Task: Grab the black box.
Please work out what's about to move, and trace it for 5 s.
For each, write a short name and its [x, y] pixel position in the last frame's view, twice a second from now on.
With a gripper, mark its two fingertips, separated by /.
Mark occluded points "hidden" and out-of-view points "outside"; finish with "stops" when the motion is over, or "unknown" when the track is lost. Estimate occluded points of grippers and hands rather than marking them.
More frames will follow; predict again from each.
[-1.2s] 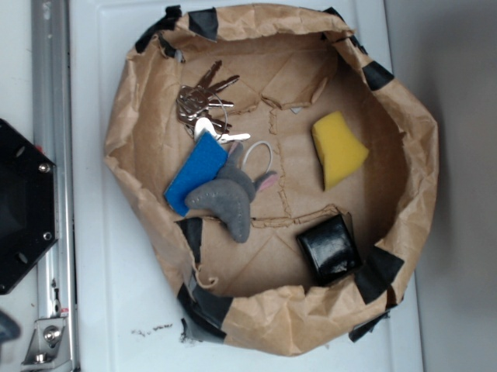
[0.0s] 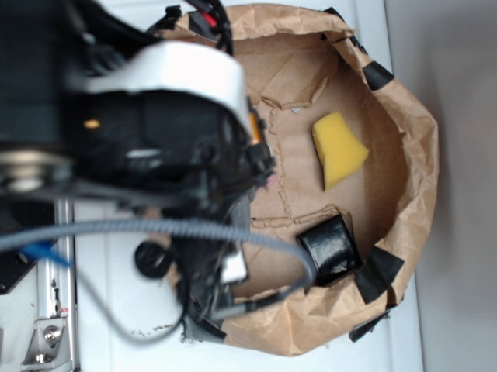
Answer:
black robot gripper: [227, 151]/[217, 267] [255, 161]/[254, 269] [282, 171]/[290, 271] [303, 176]/[313, 273] [310, 178]/[320, 275] [309, 171]/[320, 266] [312, 159]/[326, 252] [325, 172]/[336, 265] [337, 172]/[346, 264] [329, 179]/[339, 269] [312, 194]/[321, 277]

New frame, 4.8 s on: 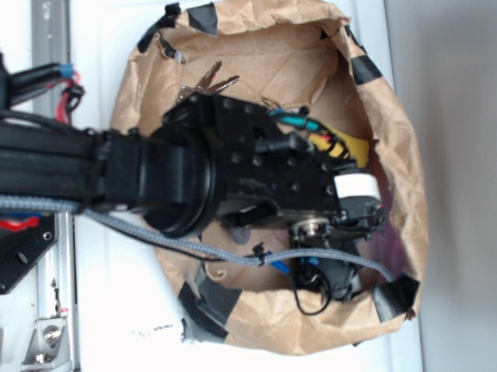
black box: [326, 251] [314, 255] [311, 247] [316, 237] [326, 222] [327, 222] [328, 222] [325, 224] hidden hidden hidden
yellow sponge: [339, 154] [339, 154] [339, 154] [339, 154] [339, 154] [340, 153] [347, 147] [345, 148] [339, 153] stops
black robot gripper: [320, 186]/[329, 275] [299, 207]/[309, 280] [285, 202]/[294, 275] [278, 163]/[289, 258] [287, 124]/[299, 225] [298, 142]/[311, 242] [323, 154]/[335, 249] [323, 168]/[334, 259] [284, 202]/[290, 265] [275, 202]/[282, 265] [275, 198]/[283, 265]

